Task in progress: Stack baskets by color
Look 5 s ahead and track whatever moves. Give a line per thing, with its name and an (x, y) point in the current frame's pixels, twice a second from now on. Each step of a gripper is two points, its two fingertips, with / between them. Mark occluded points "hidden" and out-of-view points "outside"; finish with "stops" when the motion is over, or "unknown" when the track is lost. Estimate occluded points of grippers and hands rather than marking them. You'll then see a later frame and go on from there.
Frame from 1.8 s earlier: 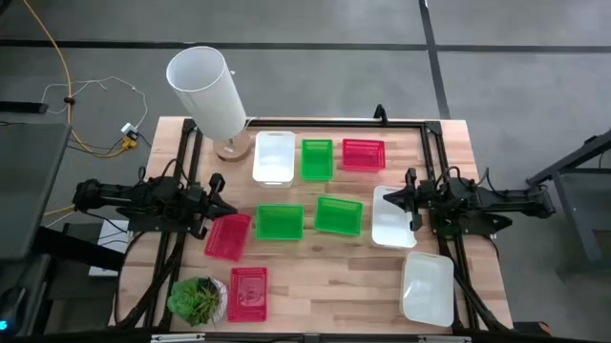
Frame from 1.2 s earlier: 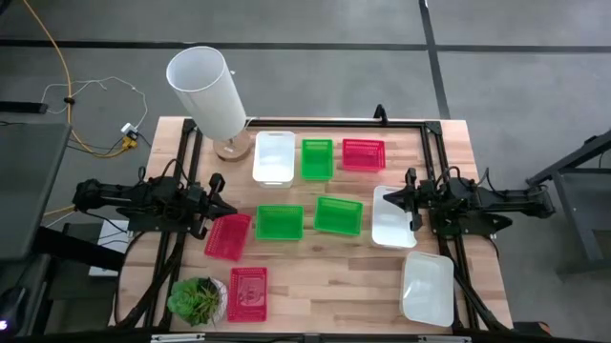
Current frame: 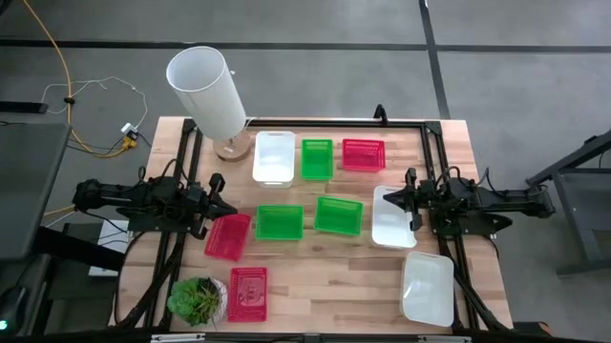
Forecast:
robot's left gripper: (237, 212)/(237, 212) (237, 212)/(237, 212) (237, 212)/(237, 212) (237, 212)/(237, 212) (233, 198)/(233, 198) (243, 176)/(243, 181) (253, 182)/(253, 191) (253, 189)/(253, 199) (254, 190)/(253, 199) (254, 188)/(254, 197) (258, 189)/(259, 197)
robot's right gripper: (383, 198)/(383, 198) (383, 198)/(383, 198) (383, 198)/(383, 198) (393, 184)/(393, 184) (392, 166)/(392, 166) (379, 156)/(381, 152) (379, 151)/(390, 146) (379, 155)/(390, 151) (379, 155)/(390, 152) (378, 157)/(389, 154) (383, 146)/(383, 146)

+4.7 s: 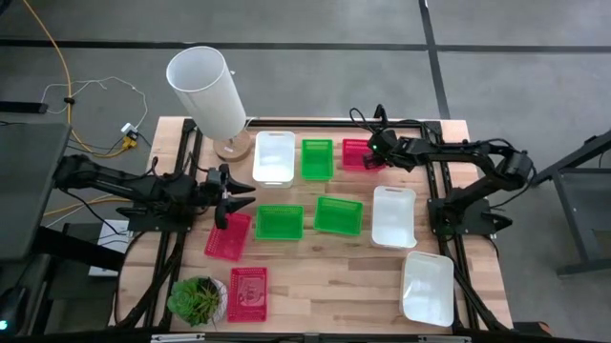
red plastic basket: (364, 154) (354, 165) (345, 176) (341, 182) (337, 188) (336, 190) (328, 183) (280, 193) (236, 226) (228, 234) (231, 231)
robot's left gripper: (256, 190)/(256, 198) (261, 192)/(261, 201) (283, 211)/(282, 223) (314, 206)/(313, 218) (324, 198)/(321, 210) (323, 203)/(322, 204) (318, 201)/(318, 201) (273, 213)/(273, 213) (225, 250)/(225, 250) (220, 258)/(220, 258) (225, 252)/(225, 252)
robot's right gripper: (379, 156)/(386, 154) (379, 140)/(379, 140) (359, 156)/(359, 156) (355, 163)/(355, 163) (349, 170)/(349, 170) (348, 170)/(348, 170) (349, 164)/(356, 156) (368, 161)/(379, 149) stops

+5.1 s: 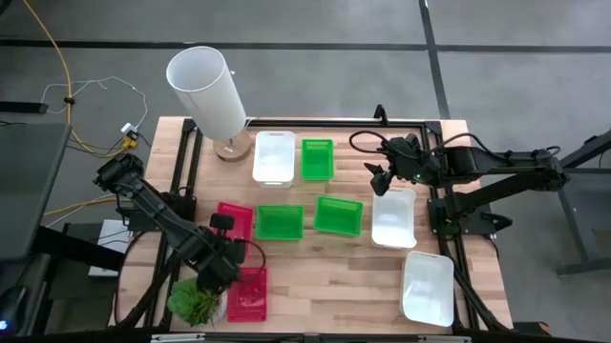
robot's left gripper: (225, 251)/(225, 251) (226, 253)/(226, 253) (231, 245)/(231, 245) (236, 239)/(236, 239) (232, 241)/(232, 241) (232, 239)/(232, 239) (236, 246)/(236, 246) (232, 246)/(232, 246) (233, 246)/(233, 247) (234, 240)/(234, 251) (233, 252)/(232, 262)

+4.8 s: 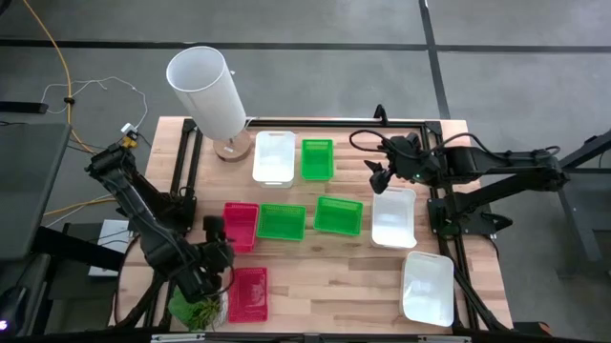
red plastic basket: (239, 227) (239, 227) (239, 227) (239, 225) (240, 225) (241, 220) (242, 219) (242, 219) (242, 219) (246, 219) (250, 213)
robot's left gripper: (236, 241)/(235, 254) (235, 258)/(235, 259) (239, 252)/(239, 252) (238, 248)/(238, 248) (233, 250)/(233, 250) (240, 242)/(240, 242) (241, 247)/(241, 248) (238, 229)/(237, 238) (237, 228)/(236, 236) (239, 235)/(239, 235) (241, 226)/(241, 226)

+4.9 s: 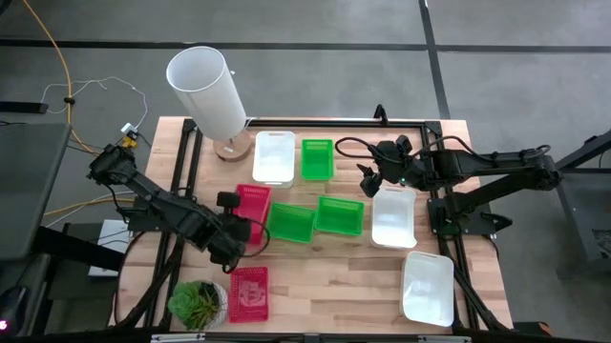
robot's left gripper: (240, 226)/(240, 226) (240, 230)/(240, 230) (240, 235)/(240, 235) (239, 235)/(239, 236) (244, 231)/(242, 241) (259, 261)/(255, 274) (257, 266)/(254, 277) (258, 261)/(256, 273) (255, 264)/(253, 275) (252, 265)/(250, 276) (251, 267)/(250, 270)

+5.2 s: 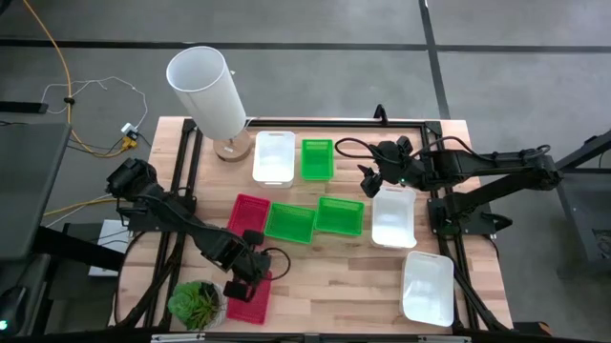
red plastic basket: (249, 296) (245, 269) (244, 216) (241, 220) (243, 222) stops
robot's left gripper: (255, 270)/(255, 271) (253, 241)/(253, 241) (245, 190)/(245, 190) (246, 198)/(246, 198) (249, 198)/(249, 198) (250, 194)/(249, 201) (258, 186)/(258, 193) (258, 191)/(258, 191) (252, 191)/(252, 191) (252, 193)/(252, 193) (261, 193)/(261, 193)

